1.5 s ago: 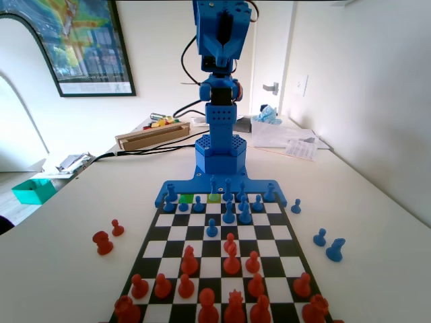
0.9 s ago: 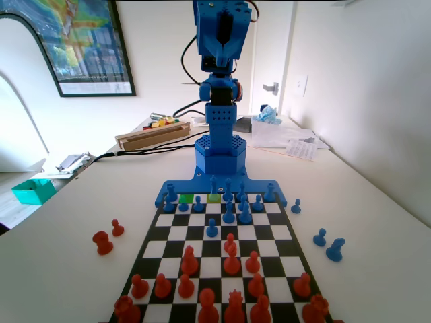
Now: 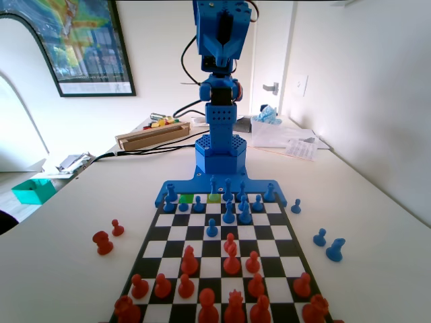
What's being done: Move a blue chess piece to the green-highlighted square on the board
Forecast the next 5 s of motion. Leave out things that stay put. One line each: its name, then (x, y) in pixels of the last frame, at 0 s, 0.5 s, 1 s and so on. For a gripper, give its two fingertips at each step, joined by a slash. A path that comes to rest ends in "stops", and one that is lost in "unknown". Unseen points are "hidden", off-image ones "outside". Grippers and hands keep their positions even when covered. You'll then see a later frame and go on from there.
gripper: (217, 80)/(217, 80) (217, 80)/(218, 80) (217, 80)/(217, 80) (224, 79)/(224, 79) (210, 117)/(210, 117) (207, 154)/(209, 152) (205, 175)/(209, 172) (206, 183)/(211, 180) (210, 188)/(215, 184) (212, 191)/(216, 188) (212, 194)/(217, 191)

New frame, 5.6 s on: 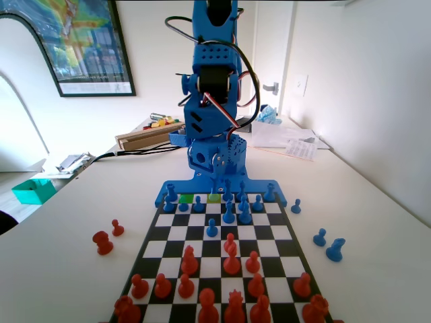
blue chess king: (213, 190) (214, 189) (212, 183) (196, 176) (188, 182) (185, 187) (185, 190) stops
gripper: (214, 198)/(218, 194) (212, 198)/(214, 197) (211, 189)/(212, 188) (194, 183)/(196, 182) (183, 186)/(185, 185) (185, 196)/(187, 195) (184, 197)/(187, 195) (188, 185)/(195, 180) (171, 169)/(181, 164) (158, 180)/(167, 177) (171, 184)/(176, 182)

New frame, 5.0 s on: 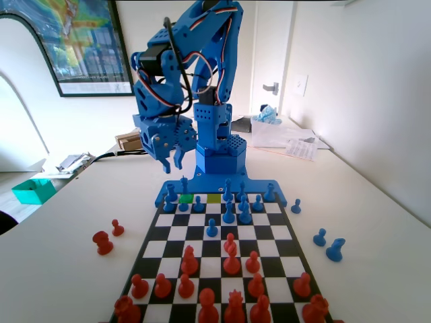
gripper: (171, 184)/(176, 182) (170, 183)/(174, 182) (185, 191)/(189, 189) (178, 177)/(181, 176) (150, 184)/(154, 184) (153, 186)/(157, 187) (164, 194)/(172, 195) (166, 195)/(174, 197) (163, 200)/(171, 201) (165, 202)/(173, 204) (167, 204)/(173, 205)

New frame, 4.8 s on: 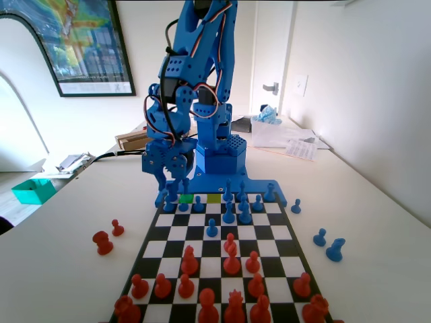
blue chess rook: (171, 192) (171, 192) (170, 191) (162, 180) (161, 153) (180, 158) (198, 178) (203, 186) (202, 189) (199, 189) (196, 190)
gripper: (164, 204)/(172, 206) (166, 203)/(170, 204) (166, 201)/(169, 201) (159, 190)/(161, 190) (159, 165)/(162, 165) (176, 171)/(180, 171) (196, 193)/(199, 193) (200, 198)/(203, 198) (200, 199)/(202, 199) (193, 201)/(196, 202) (192, 202)/(195, 202)

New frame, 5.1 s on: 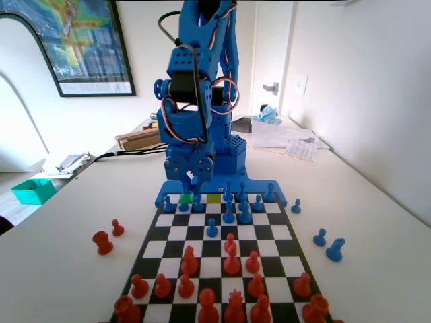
gripper: (191, 204)/(194, 204) (193, 204)/(196, 204) (195, 204)/(198, 204) (195, 204)/(198, 204) (196, 202)/(203, 202) (192, 198)/(200, 198) (186, 193)/(186, 193) (195, 163)/(195, 163) (208, 113)/(208, 113) (215, 92)/(215, 92) (217, 87)/(217, 87)

